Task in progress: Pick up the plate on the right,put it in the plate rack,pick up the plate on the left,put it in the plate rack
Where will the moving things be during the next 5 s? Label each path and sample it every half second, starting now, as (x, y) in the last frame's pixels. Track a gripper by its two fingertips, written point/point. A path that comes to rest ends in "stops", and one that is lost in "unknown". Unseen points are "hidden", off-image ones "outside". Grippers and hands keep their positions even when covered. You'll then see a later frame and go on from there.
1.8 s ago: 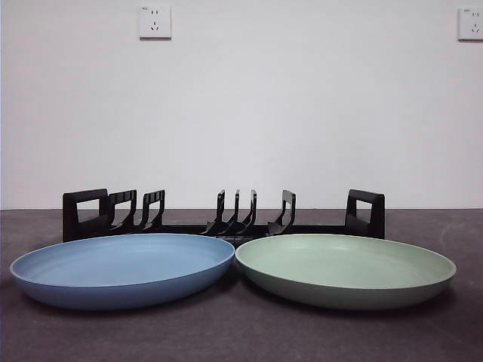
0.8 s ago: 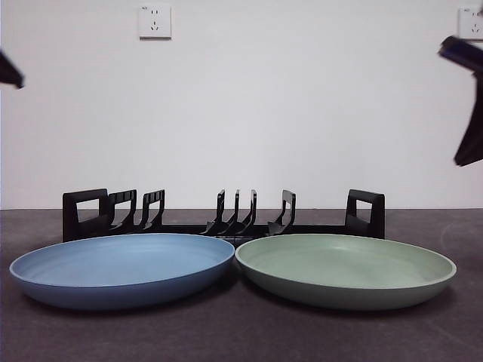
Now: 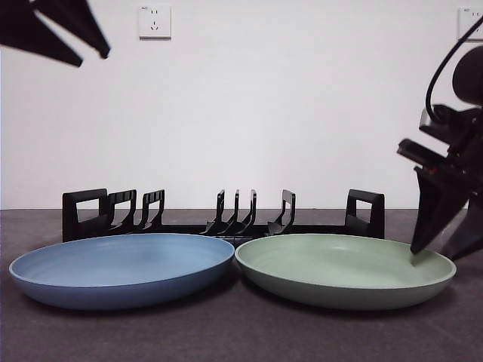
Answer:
green plate: (346, 270) (354, 263) (318, 167) (312, 137) (298, 140) (243, 103) (185, 67) (156, 83) (145, 112) (139, 148) (133, 166)
left gripper: (106, 55)/(80, 63) (169, 88)/(147, 92) (229, 78)/(222, 101) (249, 112)/(244, 163) (254, 130)/(252, 168) (233, 85)/(230, 107) (206, 36)/(201, 46) (165, 40)/(162, 47) (150, 63)/(148, 70) (148, 101)/(145, 108) (148, 121)/(137, 129)
right gripper: (414, 252)/(441, 261) (428, 252)/(437, 254) (399, 155)/(414, 160) (388, 126)/(403, 136) (384, 116)/(398, 135) outside outside outside outside outside outside

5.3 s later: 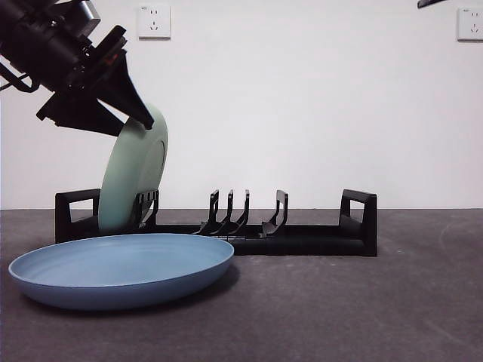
blue plate: (122, 270) (122, 270) (122, 270) (122, 269) (138, 247) (221, 141) (219, 105) (232, 104) (244, 99) (262, 85) (279, 54)
left gripper: (151, 126)/(131, 137) (152, 23)/(125, 45) outside outside outside (175, 2)/(160, 12) (216, 96)/(204, 146) (213, 111)/(205, 133) (225, 107)/(218, 127) (253, 88)/(248, 110) outside
right gripper: (392, 0)/(419, 6) (322, 38)/(356, 76) (231, 197)/(261, 221) (215, 256)/(236, 266) (241, 239)/(249, 242) (306, 142)/(315, 145) (311, 108)/(320, 116) (322, 87)/(332, 96) (331, 73)/(341, 83) outside outside

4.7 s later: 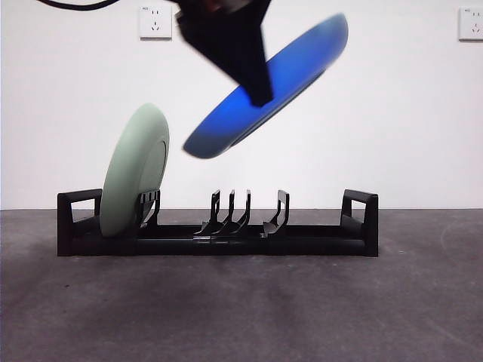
blue plate: (267, 86) (288, 26) (264, 33) (265, 81) (265, 111) (266, 149) (273, 156) (274, 169) (278, 173) stops
left gripper: (267, 79)/(263, 103) outside outside (280, 35)/(277, 42) (281, 69)/(278, 76) (283, 110)/(280, 117) (290, 121)/(285, 128) (287, 139)/(276, 143) (283, 127)/(266, 134) outside outside

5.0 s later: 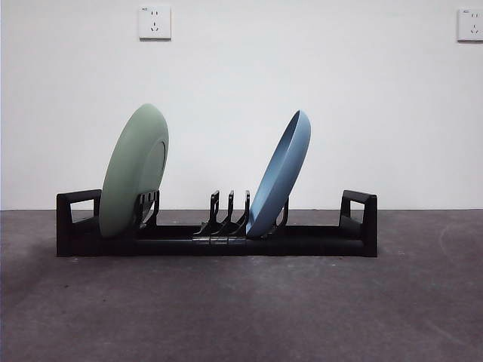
left gripper: outside (55, 12)/(49, 23) (52, 22)/(45, 33) outside outside outside outside outside outside outside outside

